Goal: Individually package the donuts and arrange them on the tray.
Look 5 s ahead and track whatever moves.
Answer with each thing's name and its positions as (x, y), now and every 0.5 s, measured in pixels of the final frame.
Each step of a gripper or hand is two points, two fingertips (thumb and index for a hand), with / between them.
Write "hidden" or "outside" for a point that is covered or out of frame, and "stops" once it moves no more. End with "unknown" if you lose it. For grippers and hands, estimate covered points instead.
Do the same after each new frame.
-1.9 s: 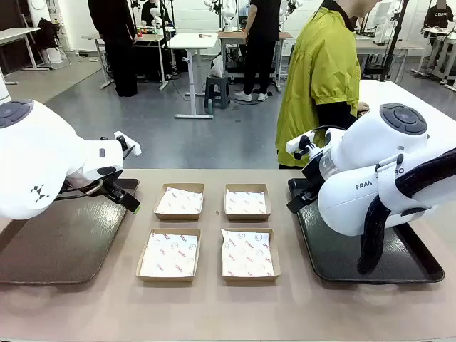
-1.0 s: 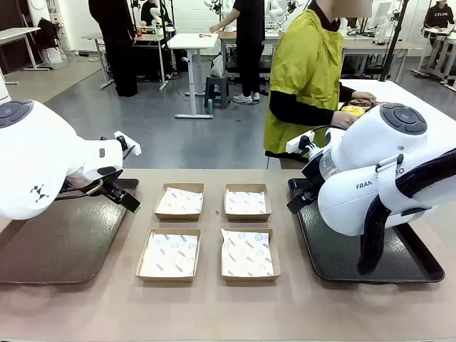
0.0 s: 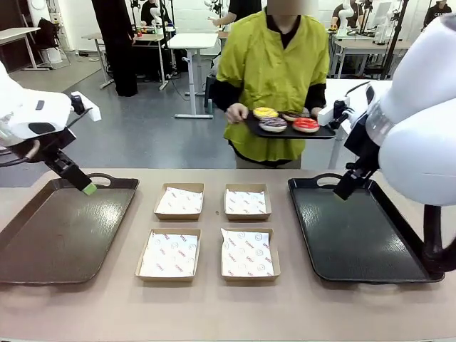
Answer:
black serving tray: (287, 126) (233, 127) (221, 135) (211, 142) (202, 147) (199, 147) (201, 145) (209, 142) (218, 138) (220, 135) (221, 132)
yellow frosted donut: (266, 114) (221, 113) (212, 118) (200, 124) (186, 130) (181, 131) (183, 130) (192, 127) (201, 123) (202, 121) (204, 119)
red frosted donut: (306, 125) (249, 128) (234, 136) (226, 144) (222, 148) (219, 148) (221, 146) (229, 142) (237, 138) (238, 135) (239, 131)
chocolate sprinkle donut: (294, 116) (250, 118) (242, 125) (233, 131) (223, 134) (218, 134) (219, 132) (228, 129) (236, 126) (237, 124) (237, 121)
purple drizzled donut: (273, 125) (214, 123) (198, 129) (187, 137) (178, 145) (175, 146) (178, 145) (187, 141) (196, 136) (198, 134) (199, 130)
hand on the left: (246, 114)/(240, 120) (196, 111)/(190, 118) (185, 116)/(180, 120) (170, 123)/(165, 128) (154, 132)/(148, 137) (149, 134)/(143, 140) (152, 134)/(146, 139) (163, 130)/(157, 135) (172, 126)/(167, 132) (174, 125)/(168, 131) (175, 122)/(170, 128)
hand on the right: (318, 115)/(324, 121) (274, 125)/(281, 132) (264, 135)/(273, 141) (258, 139)/(267, 146) (251, 140)/(260, 146) (247, 139)/(256, 145) (248, 137)/(257, 143) (255, 134)/(265, 141) (262, 131)/(272, 138) (263, 129)/(273, 136) (261, 127)/(272, 133)
robot's left gripper: (90, 190)/(69, 170) (90, 190)/(68, 170) (81, 155)/(73, 162) (44, 154)/(46, 182) (15, 155)/(20, 187) (10, 156)/(16, 189) stops
robot's right gripper: (367, 173)/(341, 197) (365, 177)/(338, 197) (361, 184)/(343, 172) (385, 190)/(380, 161) (406, 209)/(401, 181) (411, 209)/(405, 181) (410, 210)/(405, 181) (411, 210)/(405, 181) (401, 199)/(392, 170) (330, 160)/(306, 137) (302, 186)/(271, 178)

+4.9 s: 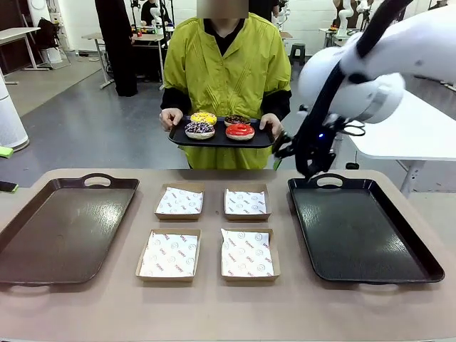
paper-lined cardboard box: (247, 202) (247, 202) (247, 202) (247, 202) (247, 202) (247, 202) (247, 202) (246, 195) (244, 165) (243, 152) (243, 151)
hand on the left: (175, 123)/(170, 128) (175, 121)/(170, 127) (175, 120)/(170, 126) (175, 120)/(169, 126) (175, 119)/(169, 125) (175, 119)/(170, 125) (175, 118)/(170, 125) (176, 116)/(170, 123) (181, 111)/(170, 121) (194, 110)/(187, 118) (213, 112)/(217, 116)
robot's right gripper: (305, 182)/(275, 171) (291, 192)/(261, 187) (293, 192)/(263, 186) (292, 197)/(261, 194) (276, 204)/(258, 204) (274, 202)/(260, 201) (268, 201)/(267, 201) (268, 189)/(268, 189) (267, 149)/(267, 149) (266, 146)/(266, 146) (265, 144)/(265, 144)

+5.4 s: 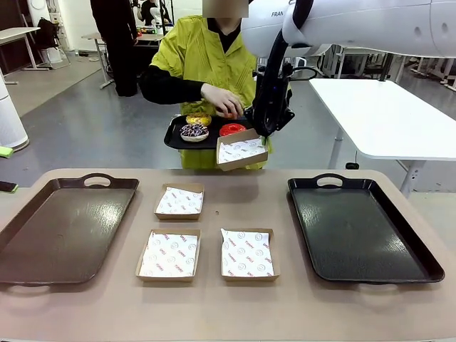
black serving tray: (215, 133) (219, 135) (223, 138) (220, 138) (207, 138) (206, 136) (206, 135) (212, 135) (218, 133) stops
yellow frosted donut: (199, 120) (201, 122) (202, 125) (200, 124) (191, 125) (188, 125) (187, 124) (194, 123) (199, 120) (202, 119) (203, 119)
red frosted donut: (233, 132) (237, 134) (241, 137) (238, 136) (227, 136) (225, 135) (225, 134) (231, 133) (236, 131) (239, 132) (240, 132)
chocolate sprinkle donut: (229, 113) (227, 117) (239, 148) (238, 151) (244, 150) (292, 164) (328, 178) (322, 187) (323, 185) (323, 185) (320, 188)
purple drizzled donut: (194, 133) (197, 136) (201, 140) (198, 138) (187, 138) (185, 136) (184, 135) (190, 134) (196, 131) (199, 131) (200, 130)
paper-lined cardboard box: (242, 150) (242, 150) (242, 151) (242, 152) (249, 150) (298, 163) (335, 177) (329, 186) (330, 184) (330, 184) (327, 187)
hand on the left: (228, 114)/(241, 114) (227, 116)/(241, 119) (244, 142)/(256, 150) (196, 120)/(206, 116) (161, 130)/(157, 135) (158, 129)/(154, 135) (157, 128)/(153, 134) (164, 127)/(160, 133) (170, 123)/(166, 130) (173, 122)/(169, 129) (175, 122)/(170, 129)
hand on the right: outside outside outside outside (256, 128)/(261, 133) (254, 128)/(260, 134) (254, 129)/(260, 134) (260, 128)/(266, 134) (266, 126)/(271, 132) stops
robot's left gripper: (12, 157)/(16, 189) (12, 157)/(16, 189) (12, 157)/(16, 189) (12, 157)/(16, 189) (15, 159)/(17, 191) (37, 157)/(13, 179) (101, 177)/(63, 182) (142, 208)/(103, 209) (157, 232)/(119, 232) (158, 232)/(120, 233) (157, 240)/(119, 239)
robot's right gripper: (266, 144)/(265, 144) (266, 144)/(265, 144) (266, 144)/(265, 144) (266, 144)/(265, 144) (271, 143)/(270, 142) (337, 152)/(337, 152) (357, 172)/(356, 172) (350, 183)/(349, 182) stops

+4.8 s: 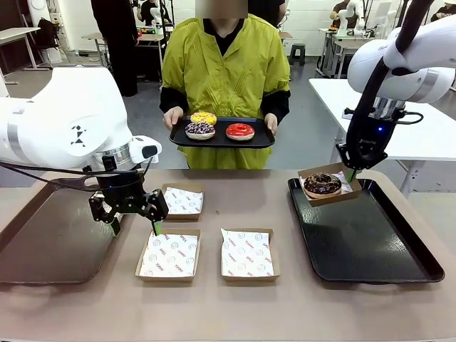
chocolate sprinkle donut: (323, 185) (315, 193) (312, 195) (313, 197) (318, 195) stops
paper-lined cardboard box: (330, 184) (322, 192) (318, 194) (319, 195) (323, 194) stops
paper-lined cardboard box: (170, 255) (170, 255) (170, 255) (170, 255) (170, 255) (170, 255) (170, 255) (170, 255) (158, 221) (147, 187) (147, 154)
robot's left gripper: (158, 233)/(120, 234) (157, 253)/(120, 246) (159, 263)/(123, 255) (161, 265)/(126, 257) (164, 259)/(128, 254) (154, 255)/(144, 255) (151, 255)/(147, 255) (149, 255)/(149, 255) (146, 251)/(146, 251) (124, 187)/(124, 187) (122, 141)/(122, 141)
robot's right gripper: (350, 180)/(349, 180) (341, 188)/(341, 188) (337, 190)/(337, 190) (339, 192)/(338, 192) (342, 189)/(341, 189) (355, 187)/(330, 185) (352, 188)/(332, 187) (356, 187)/(328, 184) (358, 186)/(329, 184) (375, 177)/(349, 166) (398, 188)/(384, 168)

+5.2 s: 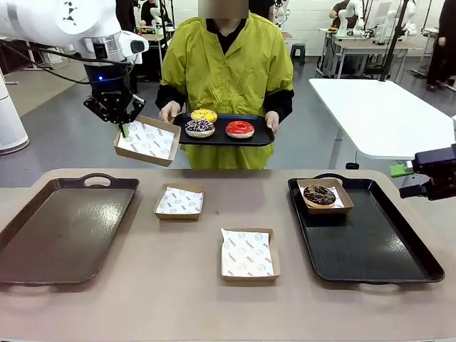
black serving tray: (222, 130) (220, 131) (221, 132) (221, 132) (222, 133) (217, 133) (212, 134) (208, 134) (211, 134) (214, 135) (219, 134)
yellow frosted donut: (204, 116) (203, 118) (204, 119) (204, 119) (203, 121) (198, 121) (192, 121) (189, 122) (192, 122) (195, 122) (200, 122)
red frosted donut: (240, 129) (238, 130) (239, 132) (239, 132) (240, 133) (235, 133) (230, 133) (226, 133) (229, 134) (233, 134) (238, 134)
purple drizzled donut: (199, 128) (198, 129) (198, 127) (186, 117) (164, 141) (164, 142) (163, 144) (156, 145) (118, 149) (92, 156) (105, 173)
paper-lined cardboard box: (147, 141) (156, 139) (158, 141) (158, 141) (158, 142) (158, 142) (158, 143) (151, 144) (113, 147) (86, 154) (100, 170)
hand on the left: (174, 115)/(167, 122) (206, 111)/(197, 120) (210, 121)/(205, 130) (199, 112)/(185, 119) (184, 138)/(169, 145) (176, 132)/(165, 138) (167, 125)/(160, 131) (161, 120)/(156, 126) (163, 124)/(158, 129) (166, 126)/(161, 132) (171, 125)/(166, 131)
hand on the right: (269, 125)/(274, 131) (268, 127)/(273, 132) (269, 128)/(274, 133) (269, 128)/(274, 133) (269, 128)/(274, 133) (264, 128)/(269, 133) (259, 128)/(264, 133) (255, 128)/(261, 133) (259, 129)/(264, 134) (263, 130)/(268, 135) (267, 129)/(272, 134)
robot's left gripper: (125, 135)/(124, 135) (136, 134)/(135, 134) (137, 134)/(136, 134) (136, 134)/(136, 134) (136, 134)/(136, 134) (136, 134)/(136, 134) (136, 134)/(136, 134) (136, 134)/(136, 134) (95, 126)/(95, 126) (62, 150)/(61, 150) (80, 164)/(80, 164)
robot's right gripper: (400, 194)/(391, 173) (401, 194)/(394, 172) (403, 194)/(395, 172) (390, 190)/(383, 168) (394, 192)/(386, 169) (394, 192)/(386, 169) (394, 192)/(386, 169) (393, 191)/(385, 168) (375, 182)/(352, 159) (322, 200)/(288, 187) (315, 209)/(281, 204)

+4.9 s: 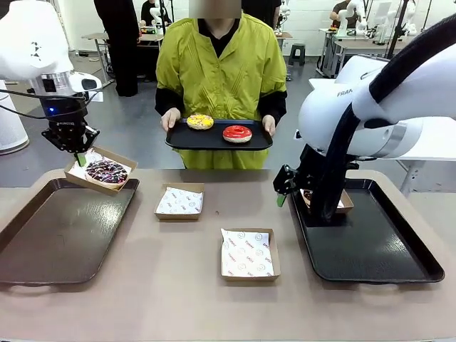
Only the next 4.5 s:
purple drizzled donut: (106, 174) (99, 172) (99, 172) (93, 182) (97, 192) (101, 197) stops
paper-lined cardboard box: (101, 170) (93, 169) (93, 169) (88, 179) (92, 189) (97, 196) stops
paper-lined cardboard box: (249, 254) (249, 254) (249, 254) (249, 254) (249, 254) (249, 254) (249, 254) (250, 254) (251, 249) (249, 231)
robot's left gripper: (80, 164)/(80, 164) (74, 163)/(74, 163) (74, 163)/(74, 163) (67, 173)/(66, 173) (75, 186)/(74, 186) (83, 190)/(77, 190) (92, 186)/(70, 188) (93, 185)/(70, 187) (94, 182)/(67, 184) (81, 162)/(57, 175)
robot's right gripper: (314, 211)/(280, 205) (315, 211)/(281, 205) (315, 211)/(281, 206) (304, 232)/(268, 228) (297, 252)/(262, 249) (291, 257)/(262, 256) (286, 256)/(265, 255) (278, 252)/(275, 252) (277, 251)/(277, 251) (278, 207)/(278, 207)

